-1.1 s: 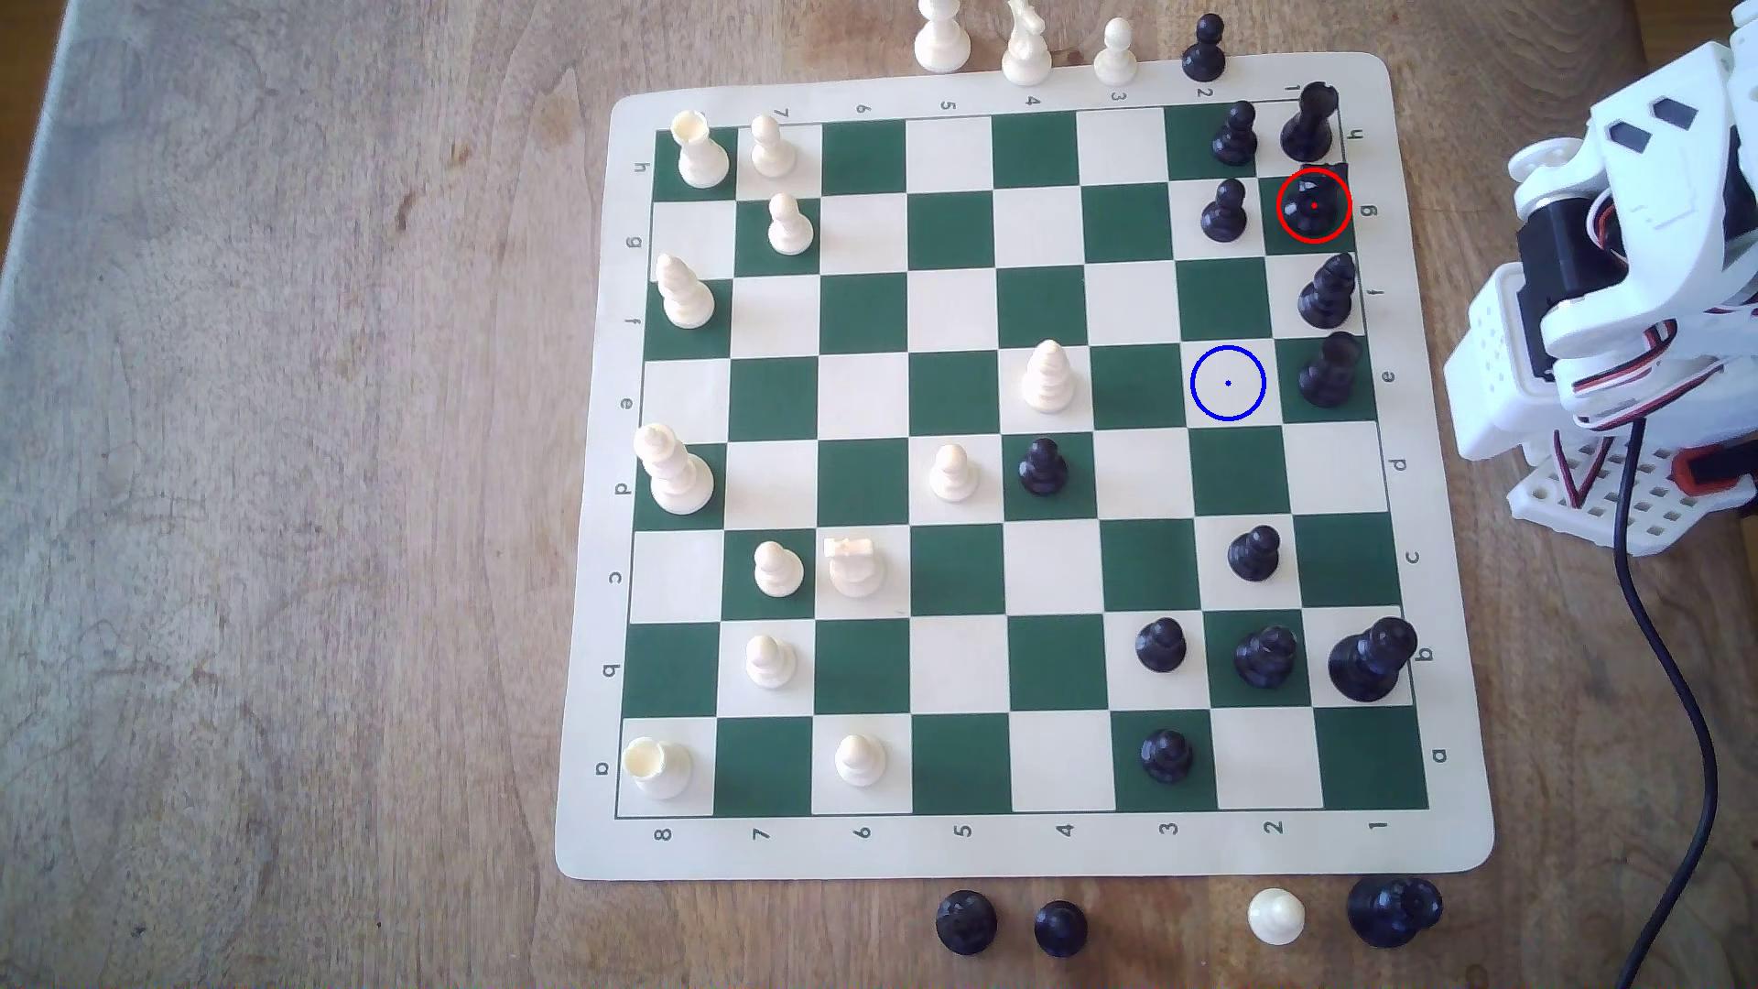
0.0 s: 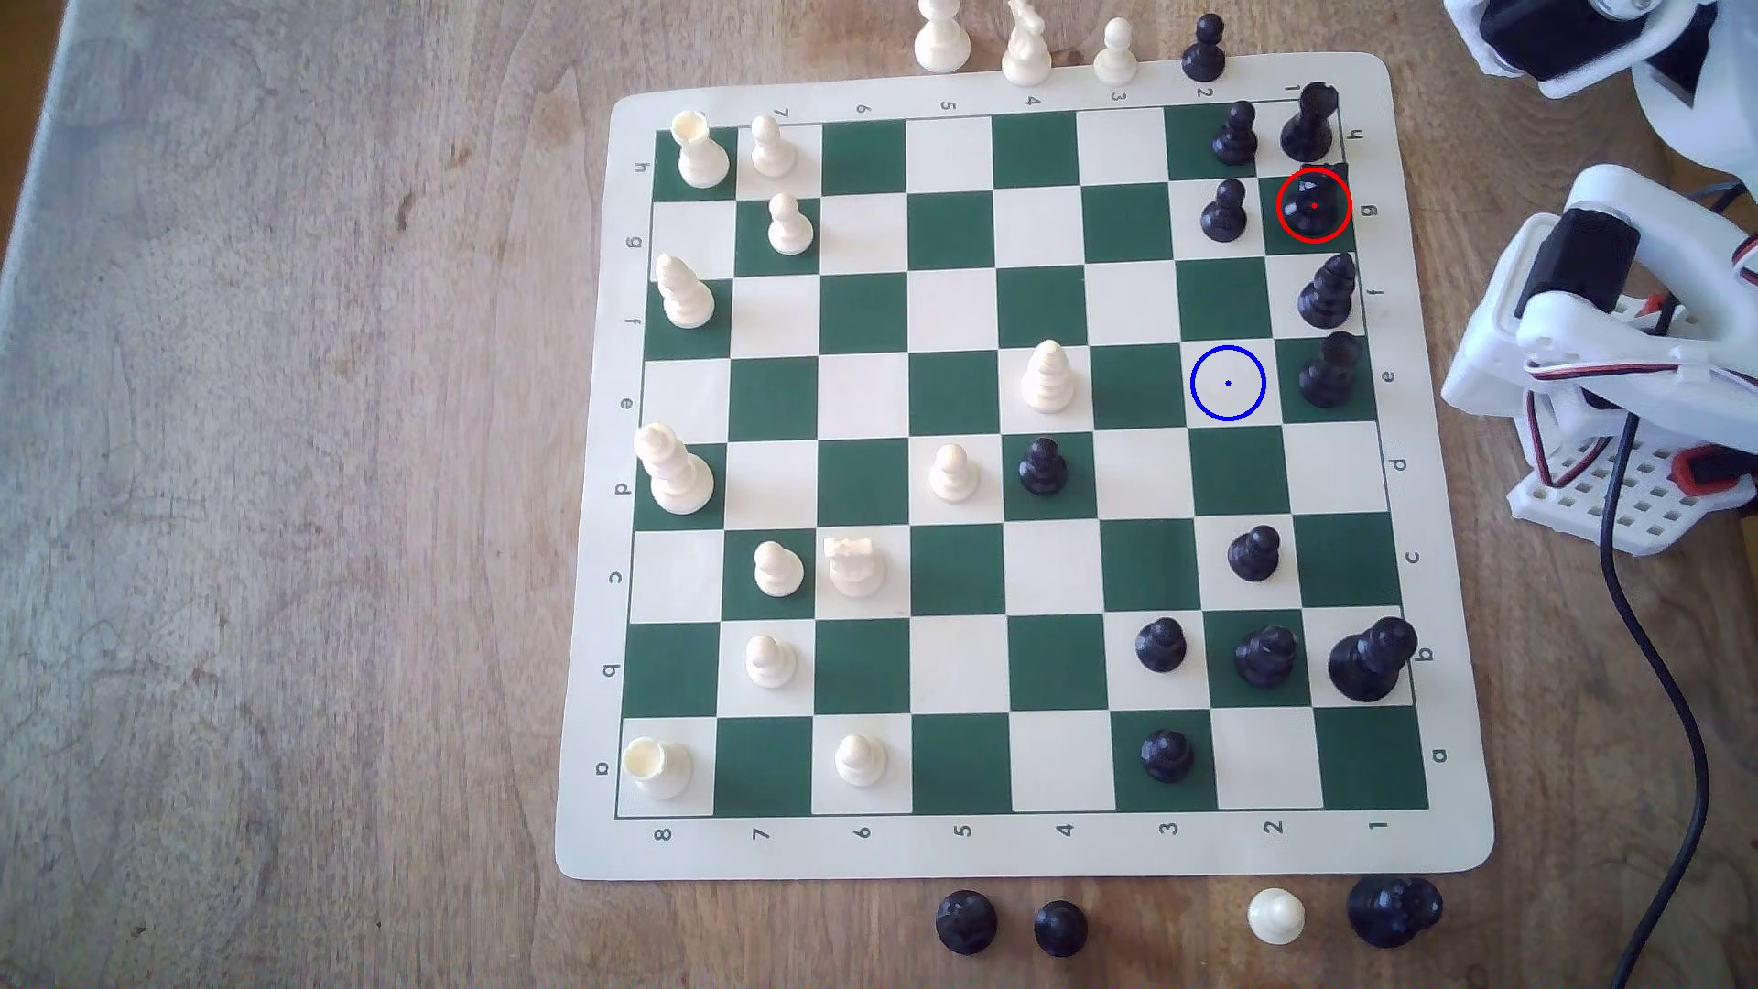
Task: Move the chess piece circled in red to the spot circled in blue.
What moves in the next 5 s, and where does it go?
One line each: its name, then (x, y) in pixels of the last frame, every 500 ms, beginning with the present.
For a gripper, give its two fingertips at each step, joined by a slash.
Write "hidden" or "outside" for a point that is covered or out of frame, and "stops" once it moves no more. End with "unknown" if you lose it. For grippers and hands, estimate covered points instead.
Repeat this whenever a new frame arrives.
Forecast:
black chess knight: (1316, 203) (1316, 203) (1316, 203) (1316, 203) (1316, 203) (1316, 203) (1316, 203) (1316, 203) (1316, 203) (1318, 188) (1325, 158)
gripper: outside (1276, 35)/outside (1315, 82)/(1327, 18) (1337, 106)/(1344, 62) (1340, 124)/(1346, 76) (1321, 157)/(1324, 117) (1313, 172)/(1314, 128) (1311, 183)/(1314, 139) (1309, 197)/(1310, 168) (1319, 209)/(1319, 203) (1333, 145)/(1333, 139)

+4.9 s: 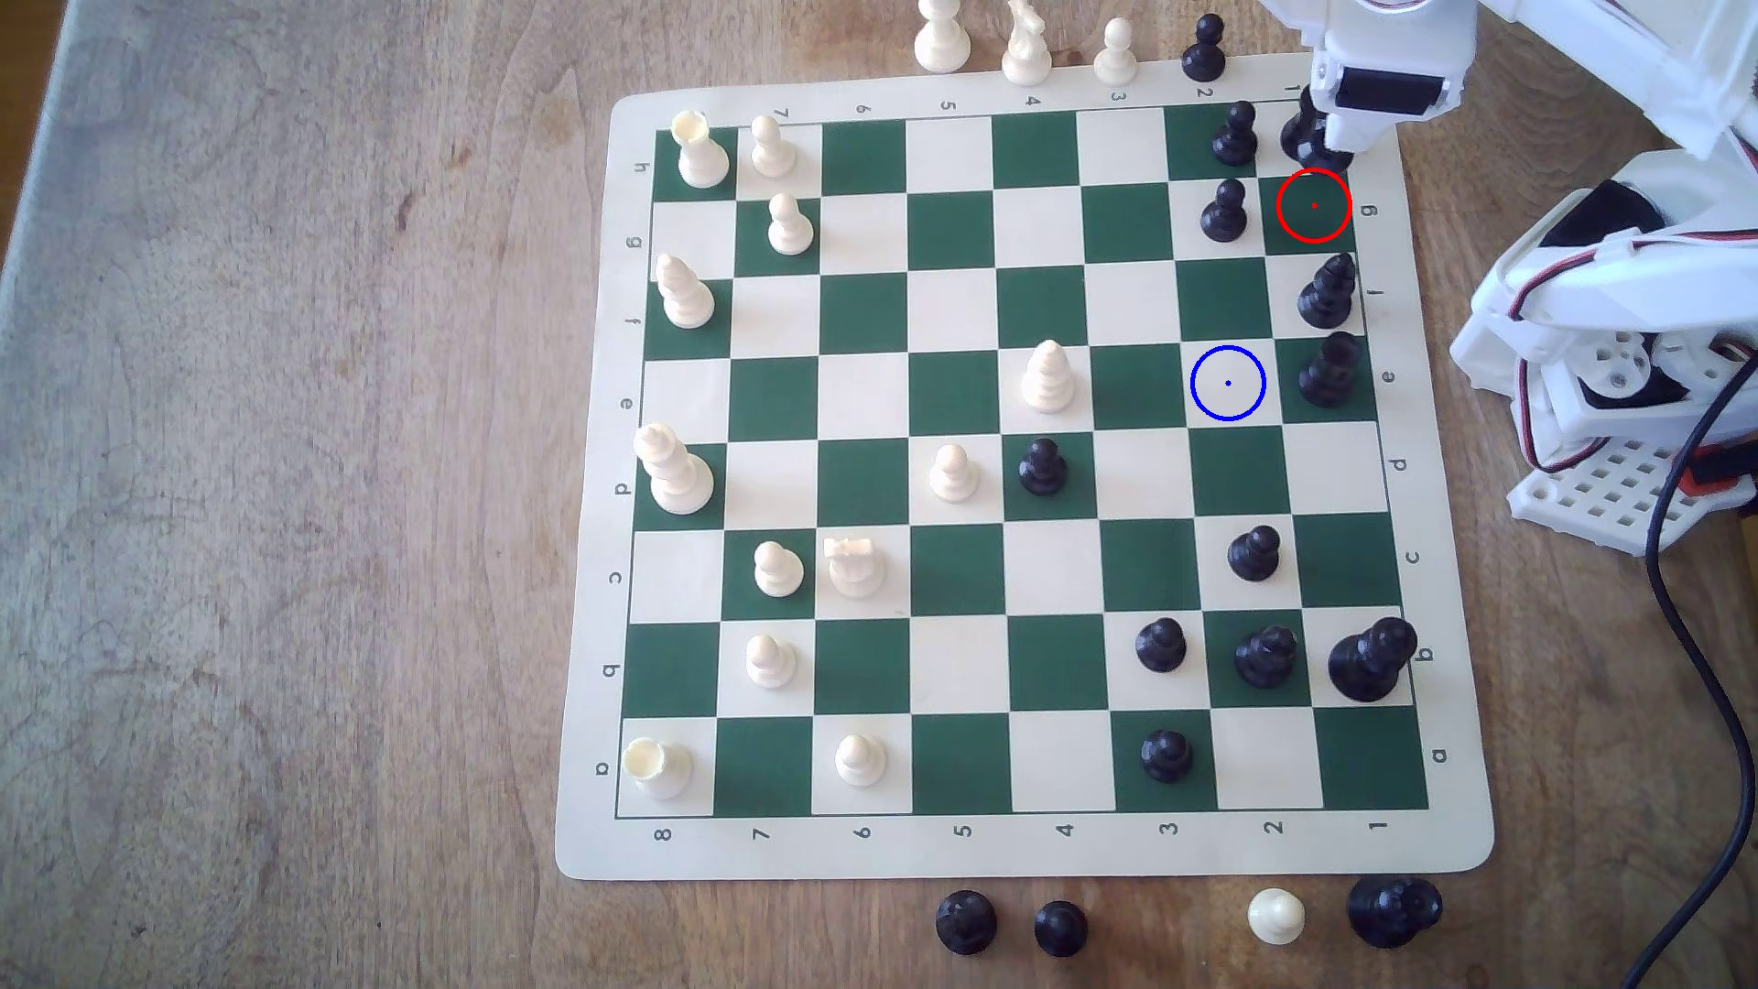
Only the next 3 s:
black chess knight: (1329, 137) (1305, 242) (1276, 323) (1245, 359) (1233, 374) stops
gripper: (1332, 152)/(1332, 145) (1313, 245)/(1312, 238) (1266, 343)/(1265, 336) (1238, 386)/(1238, 379) (1225, 400)/(1225, 393) stops

